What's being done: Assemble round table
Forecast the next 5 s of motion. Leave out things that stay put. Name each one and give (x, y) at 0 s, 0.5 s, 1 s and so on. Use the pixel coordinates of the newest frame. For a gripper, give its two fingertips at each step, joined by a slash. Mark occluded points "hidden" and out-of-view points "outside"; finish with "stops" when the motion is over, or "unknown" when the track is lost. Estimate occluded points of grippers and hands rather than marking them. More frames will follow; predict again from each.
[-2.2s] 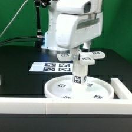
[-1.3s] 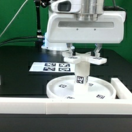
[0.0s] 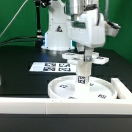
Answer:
gripper: (82, 58)/(88, 61) (85, 58)/(84, 61) (88, 48)/(87, 51) (86, 46)/(90, 49) (82, 46)/(99, 47) (77, 47)/(101, 46) (79, 47)/(103, 45) (80, 48)/(100, 46) (82, 48)/(97, 45) (84, 53)/(90, 48) (82, 58)/(87, 52)

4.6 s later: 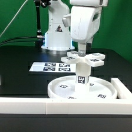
gripper: (83, 54)/(89, 49) (82, 59)/(87, 53) (80, 63)/(85, 57) (81, 62)/(85, 58) (76, 61)/(88, 58) (75, 60)/(91, 59) (76, 59)/(91, 61) (80, 59)/(90, 62) (81, 59)/(88, 62) (85, 59)/(84, 62) (87, 59)/(81, 62)

